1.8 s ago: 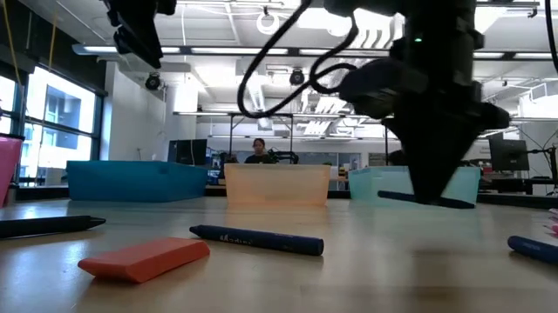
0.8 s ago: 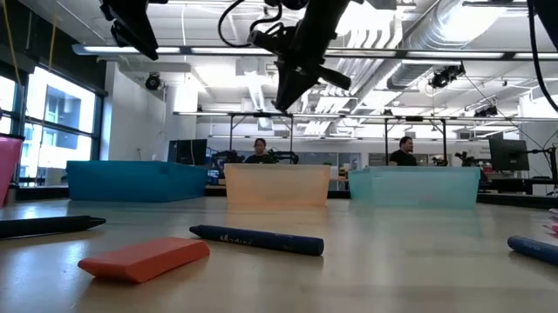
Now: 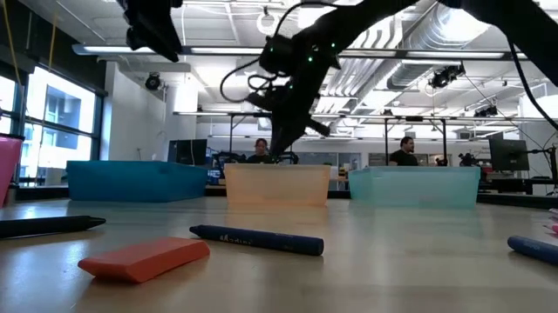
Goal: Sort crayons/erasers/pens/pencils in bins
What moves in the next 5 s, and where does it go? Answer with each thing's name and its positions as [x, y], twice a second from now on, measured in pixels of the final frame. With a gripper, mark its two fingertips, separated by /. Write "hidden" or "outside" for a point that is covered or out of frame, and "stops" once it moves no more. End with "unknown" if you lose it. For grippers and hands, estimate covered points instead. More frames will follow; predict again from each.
robot's left gripper: [178, 61]/[181, 53] [185, 82]/[190, 77] [190, 82]/[195, 76] [188, 83]/[194, 77] [160, 88]/[166, 80] [131, 81]/[136, 66] [116, 74]/[124, 54] [130, 95]/[147, 74] [111, 138]/[127, 125] [90, 186]/[102, 184] [95, 189]/[102, 184]
robot's right gripper: [274, 154]/[274, 154] [276, 175]/[276, 175] [278, 176]/[278, 176] [274, 174]/[283, 177] [275, 134]/[284, 138] [283, 104]/[293, 108] [297, 109]/[307, 112] [312, 105]/[320, 107] [308, 87]/[316, 89] stops

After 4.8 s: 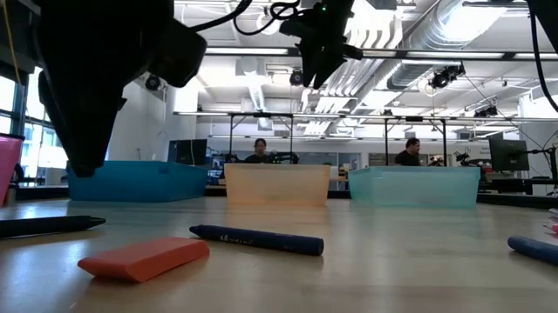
black pen: [44, 226] [44, 226] [44, 226] [46, 227] [48, 227] [72, 198] [131, 125] [179, 71] [182, 98] [161, 141] [147, 160]
robot's left gripper: [100, 187]/[109, 181] [73, 189]/[75, 184] [46, 231]/[45, 240] [35, 259]/[30, 276] [47, 268]/[46, 271] [55, 253]/[55, 254] [156, 145]/[157, 145] [210, 65]/[210, 65] [201, 90]/[202, 90] [175, 139]/[176, 139] [155, 159]/[156, 159]
robot's right gripper: [307, 87]/[316, 89] [307, 86]/[315, 88] [306, 86]/[315, 88] [306, 86]/[314, 88] [305, 86]/[314, 88] [307, 86]/[315, 88] [318, 69]/[325, 72] [324, 42]/[331, 47] [321, 17]/[329, 25] [316, 11]/[325, 21] [312, 50]/[327, 58]

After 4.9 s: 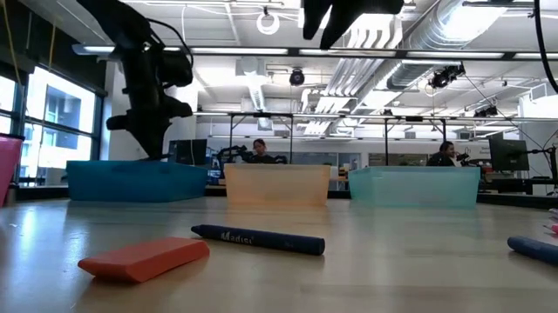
dark blue crayon: [537, 250] [537, 250] [537, 250] [537, 250] [537, 250] [537, 250] [527, 251] [513, 247] [403, 164] [305, 111] [289, 122]
robot's left gripper: [156, 157]/[157, 157] [149, 164]/[153, 164] [152, 159]/[162, 158] [166, 125]/[174, 119] [172, 81]/[175, 69] [169, 67]/[171, 53] [169, 67]/[171, 52] [169, 67]/[171, 53] [169, 68]/[170, 54] [169, 68]/[170, 54] [168, 75]/[172, 63]
robot's right gripper: [311, 42]/[325, 50] [338, 74]/[360, 81] [446, 84]/[485, 92] [467, 113]/[532, 120] [496, 180]/outside [534, 279]/outside [543, 291]/outside [546, 285]/[548, 285] [376, 154]/[376, 154] [295, 103]/[295, 103] [283, 117]/[283, 117]

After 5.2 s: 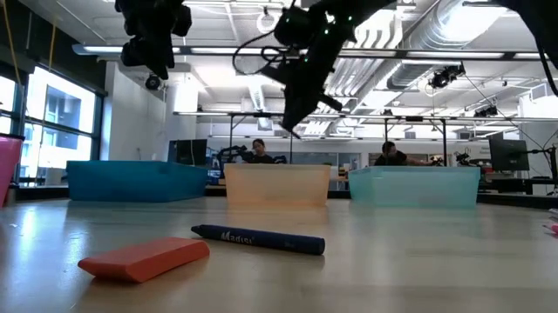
robot's left gripper: [167, 78]/[172, 68] [166, 80]/[173, 71] [166, 80]/[173, 71] [164, 83]/[173, 75] [163, 79]/[172, 68] [158, 65]/[166, 50] [162, 67]/[176, 47] [222, 4]/outside outside outside outside
robot's right gripper: [286, 128]/[286, 128] [281, 166]/[281, 166] [282, 178]/[284, 179] [280, 164]/[292, 167] [294, 125]/[306, 128] [322, 116]/[333, 117] [343, 105]/[349, 105] [370, 64]/[374, 68] [415, 72]/[418, 77] [424, 86]/[426, 89] [424, 86]/[426, 89]

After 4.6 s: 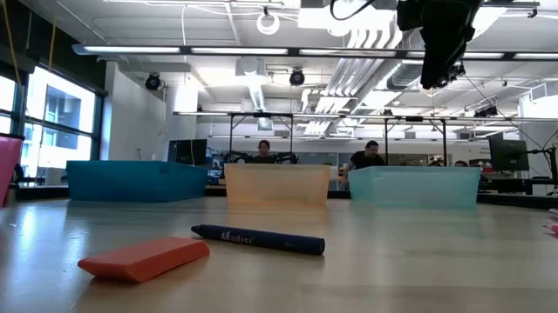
red-orange eraser: [144, 258] [144, 258] [144, 258] [144, 258] [144, 258] [144, 258] [135, 256] [125, 254] [123, 196] [133, 82] hidden
robot's left gripper: outside outside [212, 50]/[266, 15] [181, 153]/[240, 136] [174, 223]/[236, 220] [141, 282]/[201, 294] [137, 280]/[159, 291] [148, 281]/[158, 287] [175, 236]/[185, 238] [120, 66]/[125, 61] outside

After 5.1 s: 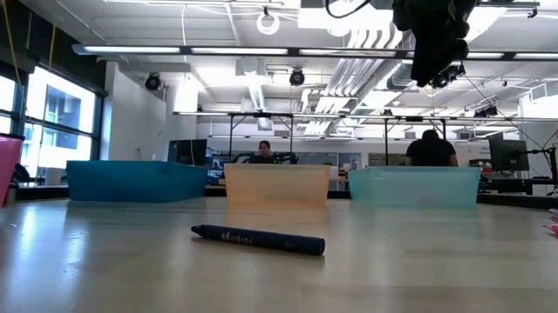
robot's left gripper: outside outside outside outside outside outside [63, 29]/[67, 15] [81, 37]/[83, 26] [96, 43]/[96, 36] [100, 47]/[99, 40] [100, 47]/[99, 40]
robot's right gripper: [414, 81]/[420, 87] [407, 75]/[415, 83] [408, 73]/[416, 82] [426, 53]/[435, 67] [451, 47]/[464, 63] [484, 60]/[507, 73] [518, 99]/[545, 101] [536, 136]/outside [553, 166]/outside [547, 190]/outside [556, 221]/outside

